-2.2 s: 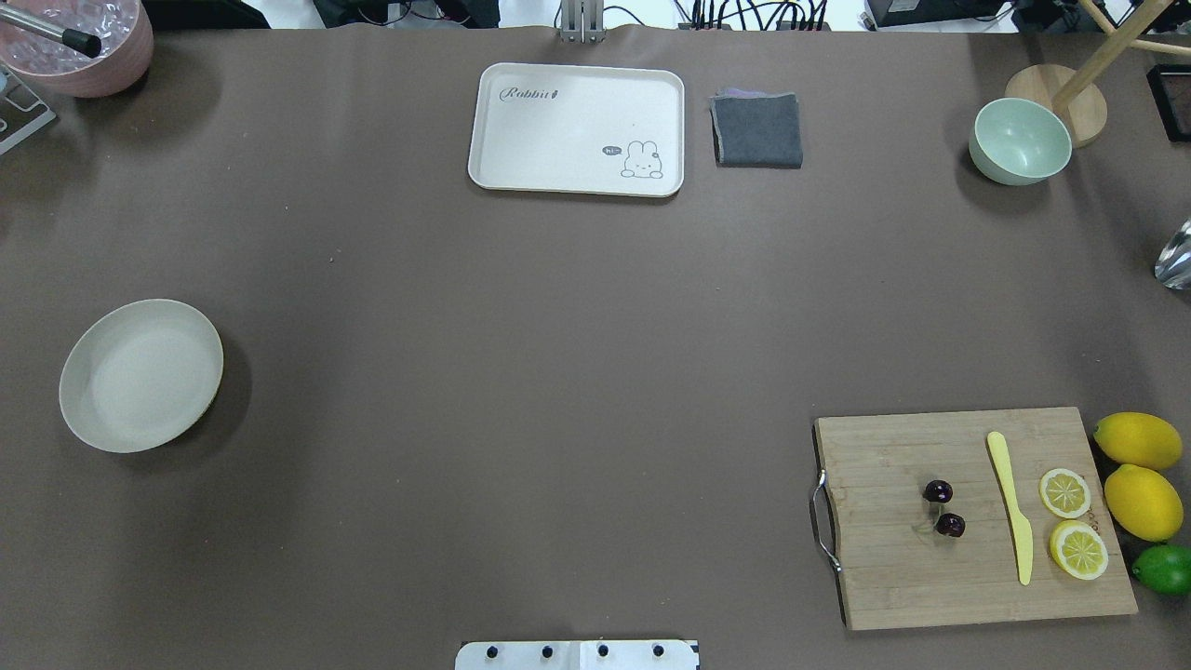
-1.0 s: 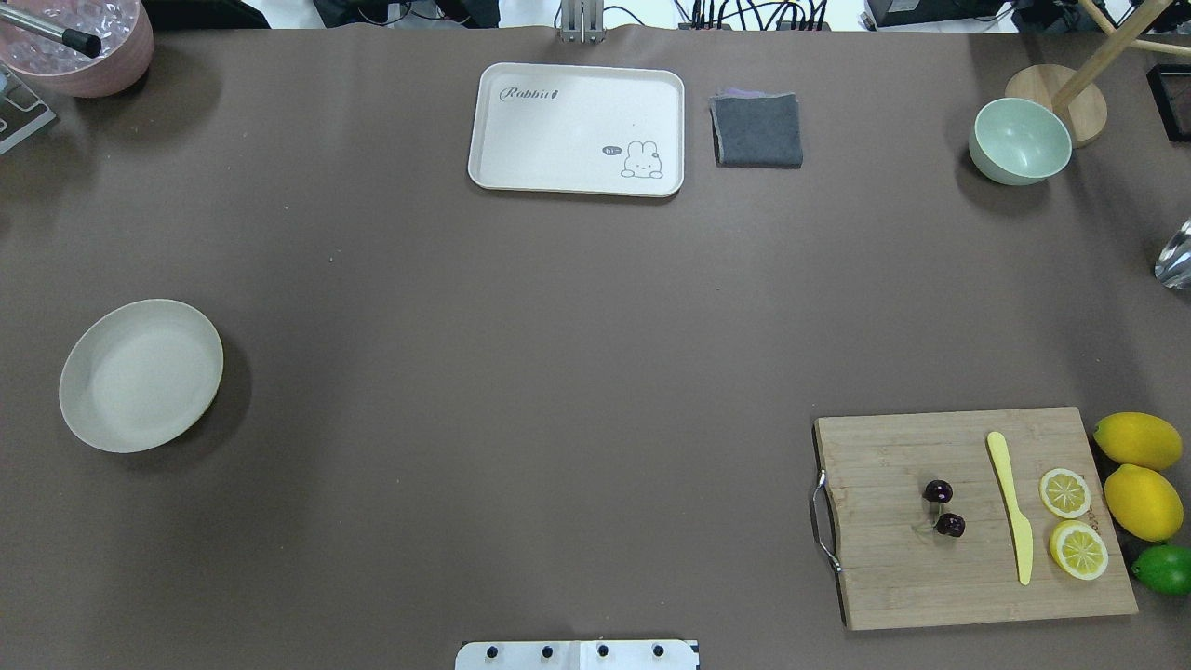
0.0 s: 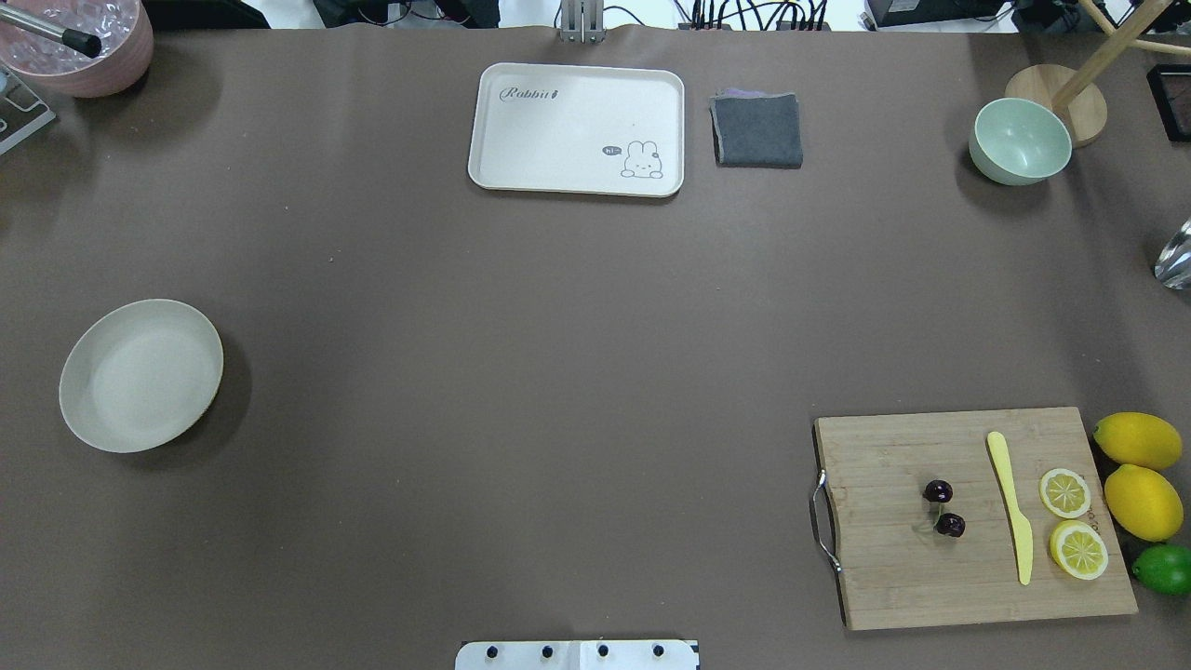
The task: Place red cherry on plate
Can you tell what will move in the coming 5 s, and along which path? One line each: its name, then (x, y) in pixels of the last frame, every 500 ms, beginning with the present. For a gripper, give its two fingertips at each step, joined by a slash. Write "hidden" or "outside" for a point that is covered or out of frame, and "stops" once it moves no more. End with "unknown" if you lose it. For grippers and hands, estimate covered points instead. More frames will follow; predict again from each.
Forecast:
round cream plate: (141, 376) (141, 376) (141, 376) (141, 376) (141, 376) (141, 376) (141, 376) (144, 388) (148, 401) (185, 384) (325, 372)
robot's left gripper: outside outside outside outside (16, 287)/(67, 301) (56, 316)/(91, 326) (74, 338)/(101, 348) (72, 365)/(89, 373) (86, 374)/(88, 375) (122, 362)/(124, 363) (245, 356)/(247, 356)
robot's right gripper: outside outside outside outside (1167, 286)/outside stops

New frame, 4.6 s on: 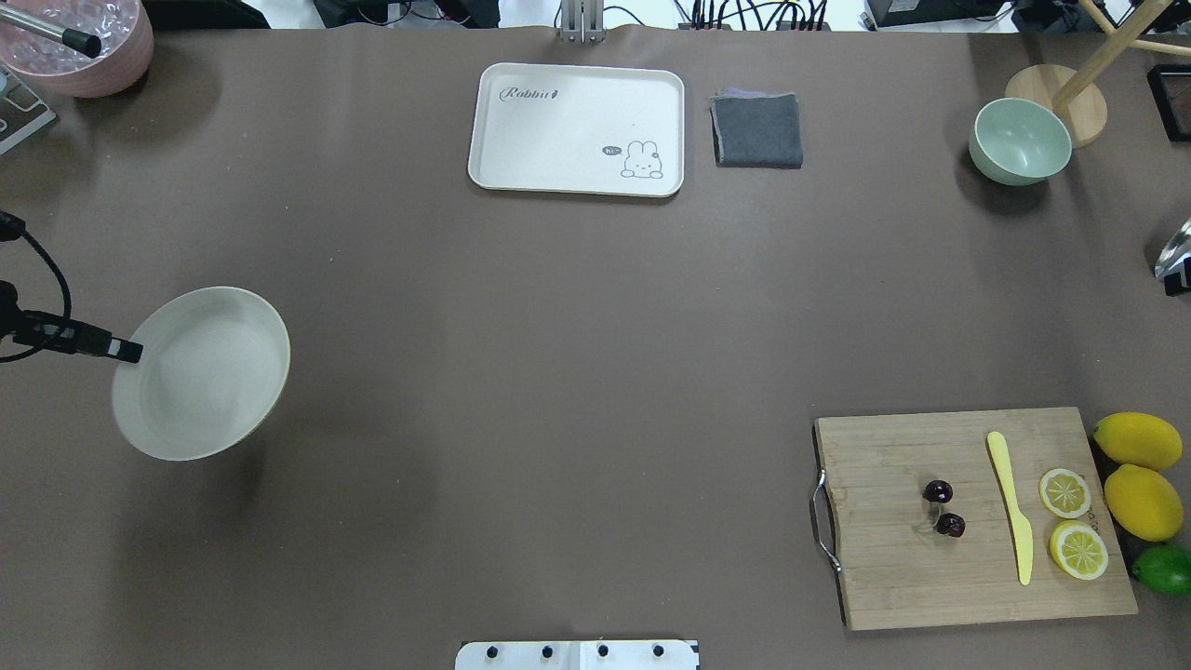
round cream plate: (201, 374) (370, 371) (511, 397) (574, 412) (591, 420) stops
robot's left gripper: (141, 356)/(143, 357) (296, 361)/(299, 361) (457, 394)/(460, 394) (507, 410)/(510, 409) (514, 415)/(517, 415) (510, 414)/(525, 414) (411, 337)/(481, 330) (151, 169)/(237, 175) outside outside outside
robot's right gripper: (1171, 287)/outside (1170, 286)/outside (1171, 287)/outside (1171, 288)/outside (1173, 289)/outside (1172, 290)/outside (1138, 293)/outside (1013, 336)/(1090, 351) (931, 409)/(1009, 422) (924, 465)/(1003, 473) (920, 482)/(993, 490)

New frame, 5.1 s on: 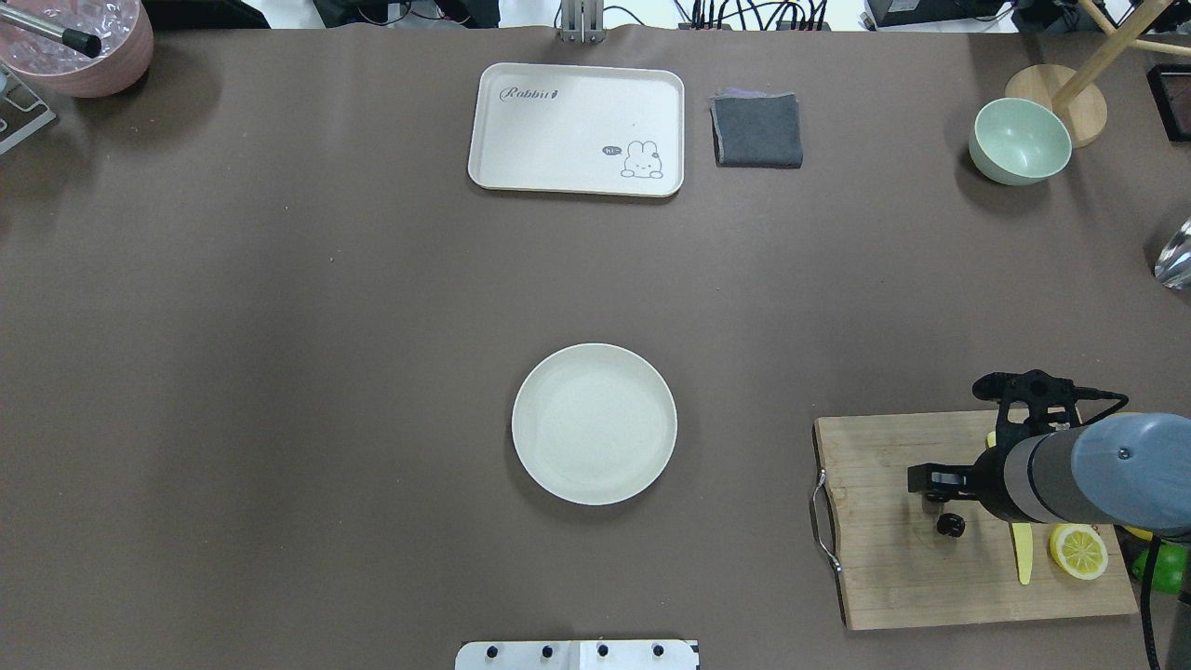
pair of dark red cherries: (944, 508) (944, 508) (944, 508) (943, 507) (906, 497) (820, 473) (697, 430) (608, 396) (592, 422) stops
robot's right gripper: (920, 485)/(991, 492) (918, 493)/(974, 498) (917, 492)/(965, 497) (928, 493)/(950, 495) (906, 485)/(928, 488) (812, 458)/(833, 461) (697, 418)/(717, 422) (603, 380)/(623, 386) (587, 406)/(606, 412) (576, 385)/(633, 401) (686, 316)/(761, 329)

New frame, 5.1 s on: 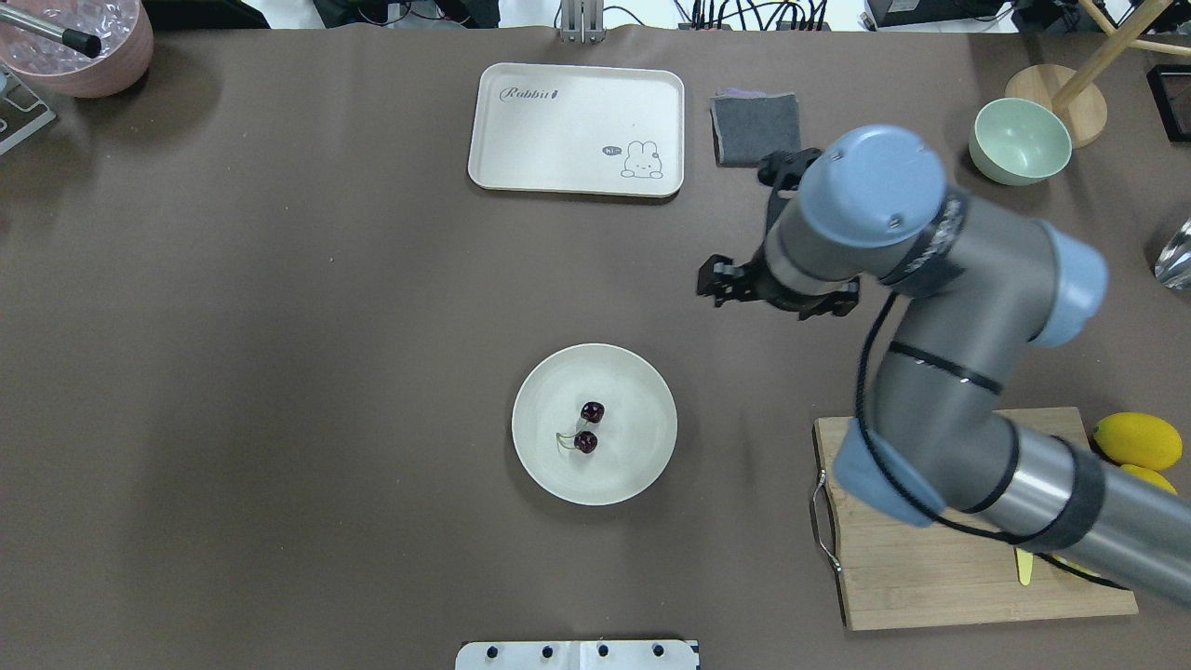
robot's right gripper: (715, 304)/(791, 315) (1005, 213)/(1090, 207) outside outside outside outside outside outside outside outside outside

